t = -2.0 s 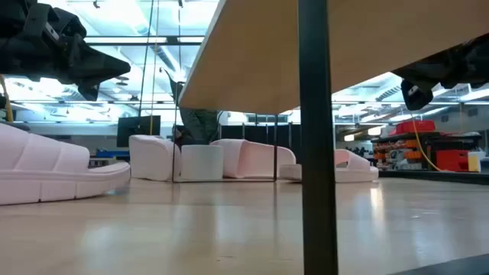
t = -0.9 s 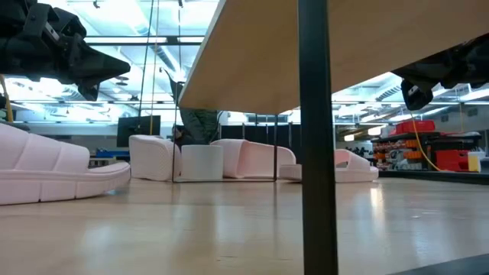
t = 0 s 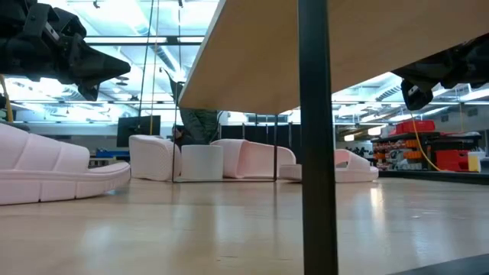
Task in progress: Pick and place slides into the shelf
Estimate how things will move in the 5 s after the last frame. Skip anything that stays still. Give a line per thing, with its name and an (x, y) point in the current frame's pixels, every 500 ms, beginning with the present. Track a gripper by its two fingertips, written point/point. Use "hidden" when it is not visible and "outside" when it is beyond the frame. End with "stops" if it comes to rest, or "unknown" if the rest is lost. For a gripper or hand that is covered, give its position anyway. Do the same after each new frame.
robot's left gripper: (129, 68)/(128, 66) (129, 68)/(128, 66) (129, 68)/(128, 66) (129, 70)/(129, 68) (128, 76)/(128, 76) (130, 74)/(130, 72) (129, 33)/(129, 32) outside outside outside outside
robot's right gripper: (383, 60)/(382, 61) (383, 60)/(382, 61) (383, 60)/(382, 61) (383, 60)/(382, 61) (382, 56)/(381, 58) (372, 48)/(372, 50) (374, 35)/(374, 38) outside outside outside outside/(334, 2)

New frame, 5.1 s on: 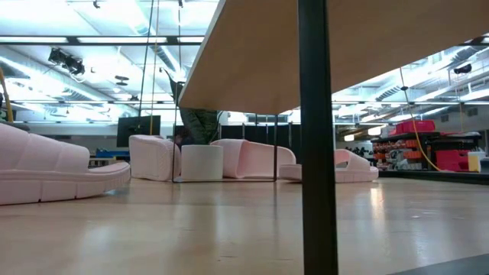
pink slide sandal: (332, 169) (332, 169) (332, 169) (332, 169) (332, 169) (332, 169) (331, 169) (331, 169) (322, 165) (313, 161) (311, 137)
robot's left gripper: outside outside outside outside outside outside outside outside outside outside (146, 4)/outside
robot's right gripper: (335, 11)/(338, 14) (343, 52)/(347, 55) (342, 90)/(346, 92) (365, 126)/(372, 128) (367, 154)/(387, 160) (354, 154)/(376, 161) (355, 157)/(378, 162) (349, 164)/(371, 168) (342, 166)/(350, 169) (346, 165)/(347, 165) (346, 115)/(347, 115)

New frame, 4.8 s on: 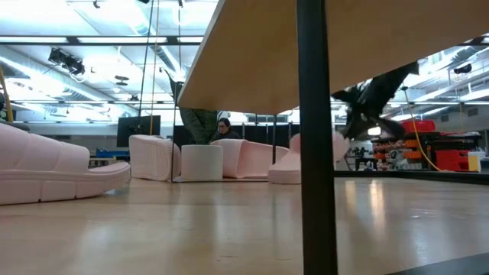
pink slide sandal: (308, 159) (316, 103) hidden hidden hidden (244, 61) hidden hidden hidden hidden hidden
robot's left gripper: (146, 2)/outside (146, 6)/(149, 2) (146, 7)/(149, 3) (146, 7)/(149, 3) (146, 7)/(149, 3) (146, 7)/(149, 3) (146, 7)/(149, 3) (146, 7)/(149, 3) (146, 7)/(149, 3) (146, 7)/(149, 3) (145, 37)/(146, 30)
robot's right gripper: (340, 133)/(341, 134) (358, 93)/(358, 94) (350, 62)/(350, 63) (341, 65)/(341, 66) (334, 75)/(335, 75) (320, 76)/(321, 77) (321, 79)/(322, 80) (317, 76)/(326, 83) (316, 78)/(327, 85) (318, 73)/(335, 85) (346, 45)/(362, 59)

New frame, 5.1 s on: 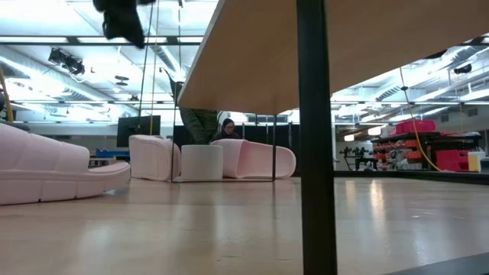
pink slide sandal: (44, 168) (44, 168) (44, 168) (44, 168) (44, 168) (42, 169) (44, 169) (50, 167) (81, 147) (70, 54) (11, 88)
robot's left gripper: (141, 49)/(141, 43) (75, 85)/(76, 79) outside outside outside outside outside outside outside outside outside
robot's right gripper: (350, 43)/(364, 57) (365, 41)/(376, 56) (386, 39)/(394, 54) (389, 38)/(396, 53) (389, 37)/(396, 52) (386, 34)/(394, 50) (386, 34)/(395, 50) (383, 35)/(393, 51) (380, 37)/(390, 52) stops

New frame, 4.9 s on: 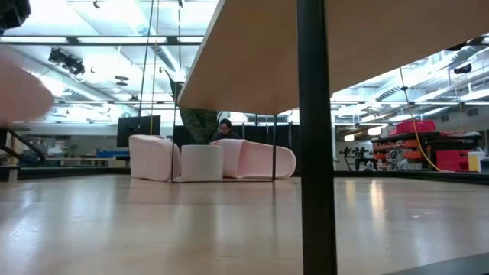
pink slide sandal: (11, 88) hidden hidden (200, 0) (200, 2) (200, 3) hidden hidden hidden hidden hidden
robot's left gripper: outside outside outside outside (142, 8)/(143, 2) (196, 23)/(197, 18) (212, 40)/(214, 35) (225, 49)/(227, 44) (217, 60)/(219, 55) (219, 71)/(222, 67) (219, 74)/(223, 68)
robot's right gripper: (380, 38)/(390, 52) (380, 38)/(390, 52) (379, 38)/(390, 52) (379, 38)/(390, 52) (371, 7)/(373, 26) outside outside stops

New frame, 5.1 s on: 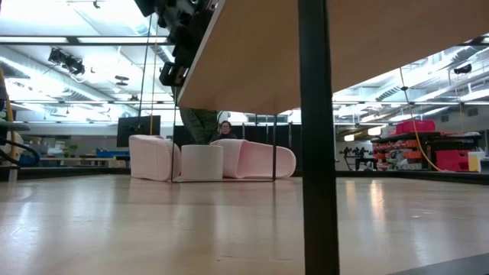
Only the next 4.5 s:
robot's left gripper: (219, 75)/(223, 67) (219, 75)/(223, 67) (216, 61)/(220, 54) (218, 60)/(222, 53) (218, 64)/(221, 58) (214, 68)/(223, 54) (212, 72)/(223, 52) (192, 70)/(204, 52) (152, 62)/(164, 52) (134, 79)/(146, 75)

